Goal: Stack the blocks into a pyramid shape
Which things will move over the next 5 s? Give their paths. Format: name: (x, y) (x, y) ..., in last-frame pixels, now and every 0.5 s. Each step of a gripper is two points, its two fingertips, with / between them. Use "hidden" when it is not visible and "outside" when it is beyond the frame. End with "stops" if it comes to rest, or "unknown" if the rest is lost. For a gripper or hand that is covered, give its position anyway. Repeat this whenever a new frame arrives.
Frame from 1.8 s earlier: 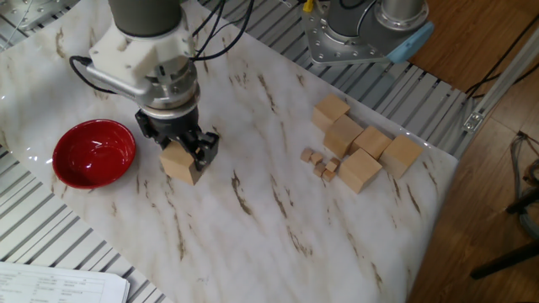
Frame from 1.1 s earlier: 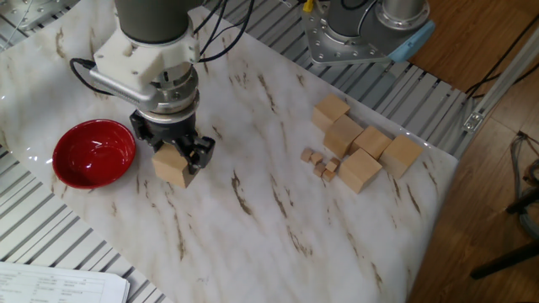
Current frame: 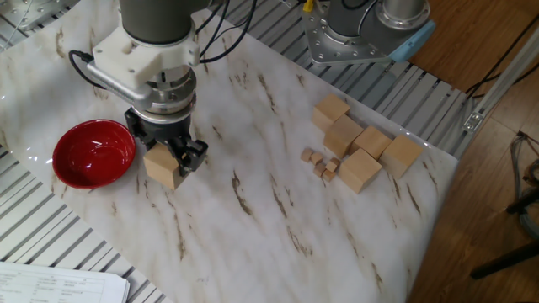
large wooden cube: (165, 166) (174, 165) (184, 164) (184, 167) (185, 170) (183, 174) (183, 174) (187, 170) (192, 164) stops
gripper: (170, 166)/(170, 165) (174, 173)/(173, 173) (185, 166)/(185, 166) (188, 164)/(188, 164) (188, 171)/(188, 171) (185, 175)/(184, 175) (184, 176)/(183, 176) (188, 172)/(188, 171) (193, 165)/(193, 165) (191, 163)/(191, 162) (193, 165)/(189, 162)

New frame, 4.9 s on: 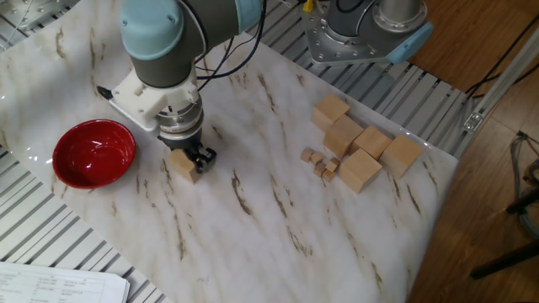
large wooden cube: (191, 162) (188, 165) (185, 169) (187, 165) (187, 165) (181, 168) stops
gripper: (192, 164)/(190, 162) (196, 170)/(182, 162) (192, 174)/(180, 168) (197, 171)/(183, 163) (193, 170)/(180, 161) (189, 173)/(175, 163) (192, 175)/(176, 163) (195, 177)/(172, 160) (205, 171)/(177, 152) (204, 164)/(169, 146) (213, 157)/(177, 141)

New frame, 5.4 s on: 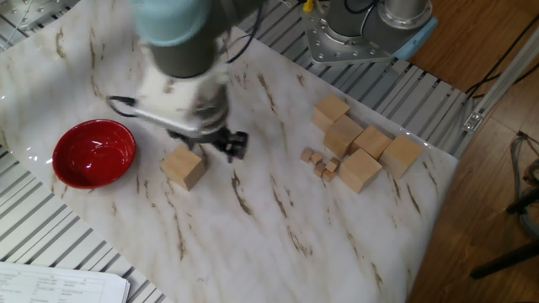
gripper: (229, 158)/(194, 146) (236, 162)/(223, 159) (215, 174)/(215, 174) (216, 195)/(215, 195) (224, 201)/(224, 202) (259, 196)/(259, 196) (287, 163)/(287, 163) (295, 133)/(294, 133) (308, 123)/(303, 125) (311, 126)/(310, 126) (307, 124)/(306, 124)

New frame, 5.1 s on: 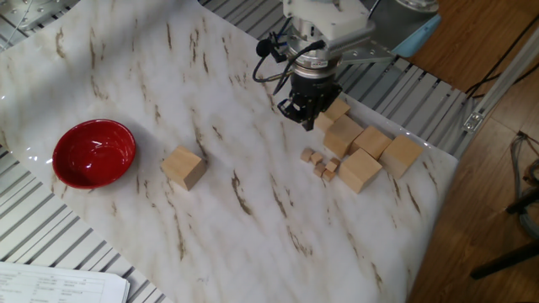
gripper: (310, 126)/(310, 126) (315, 116)/(315, 116) (328, 108)/(327, 108) (333, 102)/(319, 109) (343, 114)/(324, 126) (347, 118)/(327, 132) (342, 110)/(323, 124) (331, 90)/(306, 111) (324, 80)/(299, 102) (329, 85)/(303, 107) (334, 94)/(308, 115)

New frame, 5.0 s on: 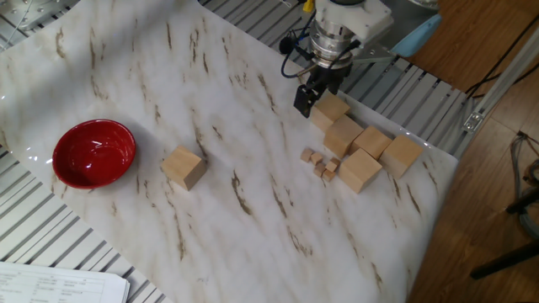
gripper: (334, 93)/(308, 114) (334, 97)/(309, 117) (336, 95)/(310, 115) (333, 104)/(315, 117) (323, 112)/(320, 114) (307, 102)/(307, 102) (321, 88)/(300, 98) (335, 88)/(304, 106) (346, 102)/(316, 121) (347, 106)/(318, 125) (345, 110)/(317, 127)

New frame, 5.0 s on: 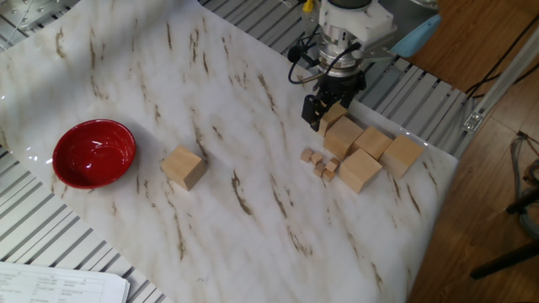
large wooden cube: (328, 115) (328, 116) (328, 116) (328, 116) (328, 116) (326, 117) (329, 119) (325, 114) (319, 107) (299, 104) (287, 111)
gripper: (345, 109)/(317, 127) (346, 104)/(317, 121) (353, 98)/(323, 116) (352, 96)/(322, 115) (347, 99)/(318, 118) (337, 112)/(320, 122) (335, 119)/(331, 121) (332, 116)/(332, 116) (321, 108)/(321, 108) (299, 104)/(299, 104) (283, 113)/(283, 113)

